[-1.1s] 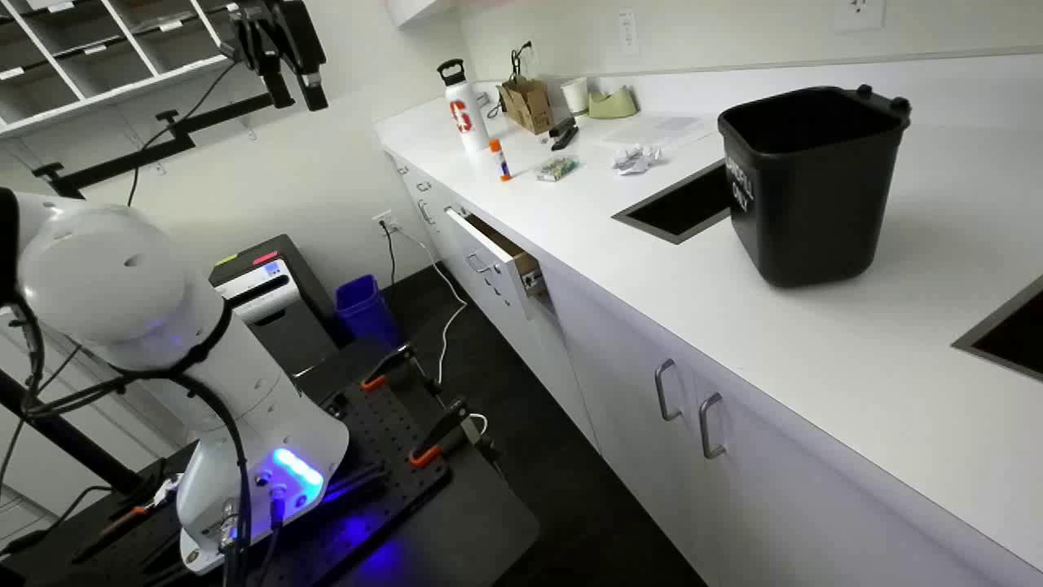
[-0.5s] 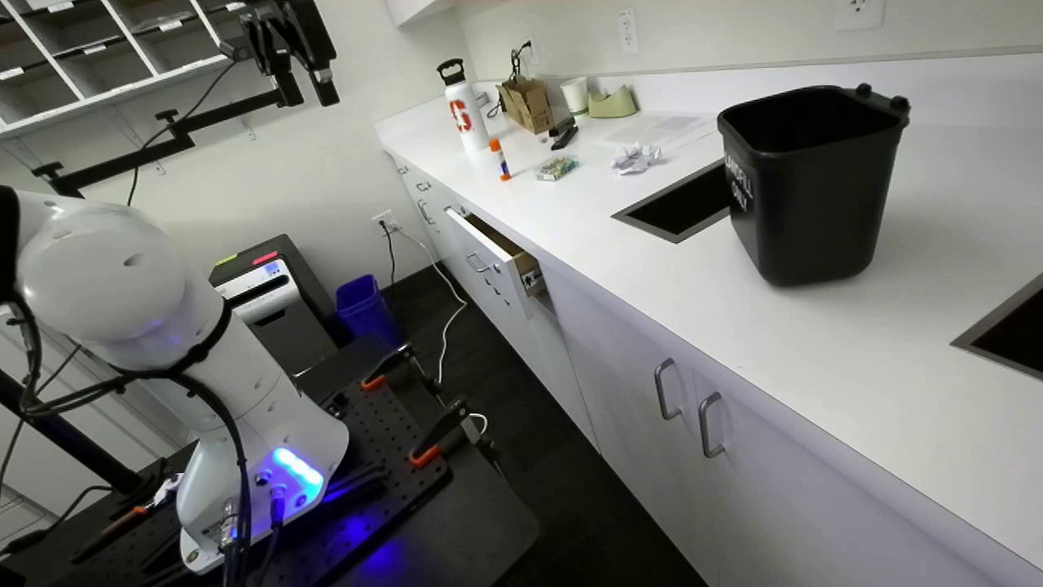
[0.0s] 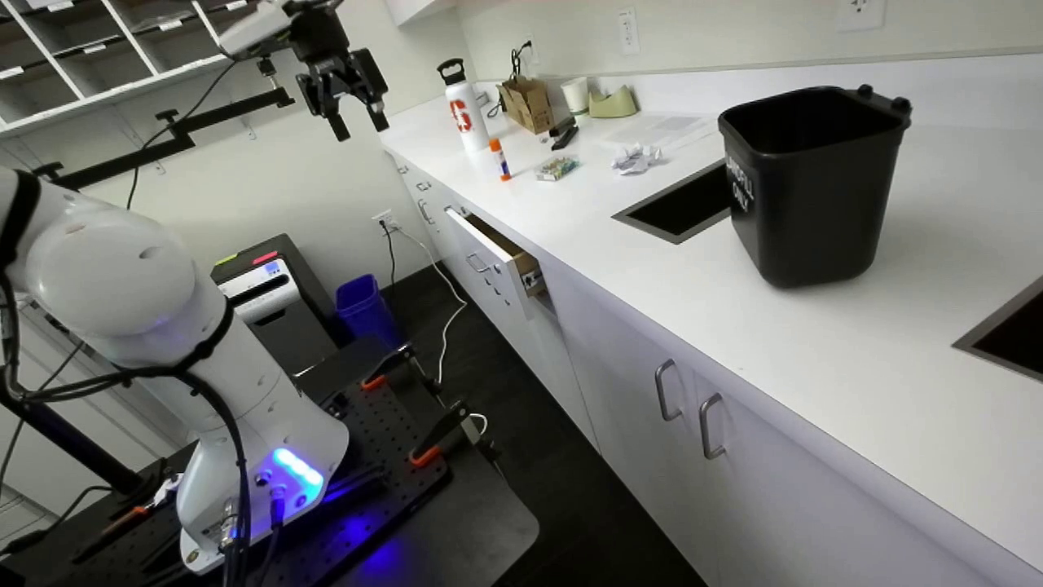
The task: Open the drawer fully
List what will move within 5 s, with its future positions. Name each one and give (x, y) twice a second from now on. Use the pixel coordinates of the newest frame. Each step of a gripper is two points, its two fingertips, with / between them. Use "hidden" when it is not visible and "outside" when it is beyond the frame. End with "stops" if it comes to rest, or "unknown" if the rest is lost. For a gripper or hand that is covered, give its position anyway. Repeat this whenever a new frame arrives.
gripper: (384, 130)/(348, 139) (399, 170)/(361, 181) (399, 167)/(362, 181) (407, 199)/(372, 221) (418, 243)/(385, 265) (421, 243)/(389, 266) (426, 264)/(405, 293) (446, 275)/(435, 305) (450, 255)/(446, 286) (450, 247)/(452, 280) (452, 243)/(460, 275)

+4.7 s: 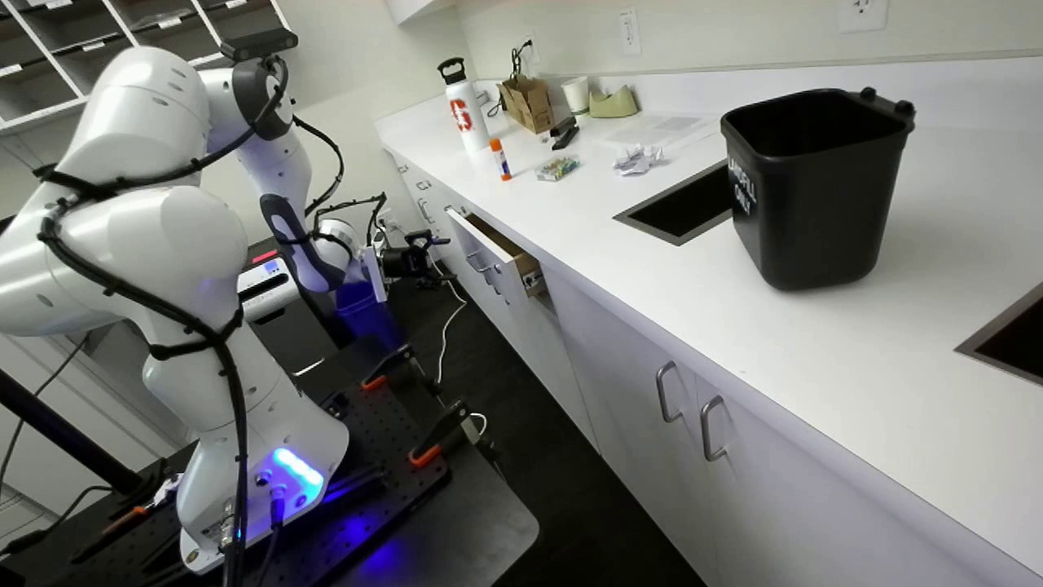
wooden drawer with white front: (495, 259) (495, 259) (495, 259) (497, 259) (497, 259) (485, 267) (474, 274) (464, 280) stops
gripper: (449, 244)/(454, 276) (456, 239)/(465, 271) (468, 240)/(476, 269) (476, 252)/(479, 263) (477, 256)/(478, 259) (453, 268)/(454, 271) (412, 289)/(414, 292) (395, 295)/(398, 302) (380, 274)/(389, 296) (378, 251)/(377, 278) (382, 242)/(378, 270)

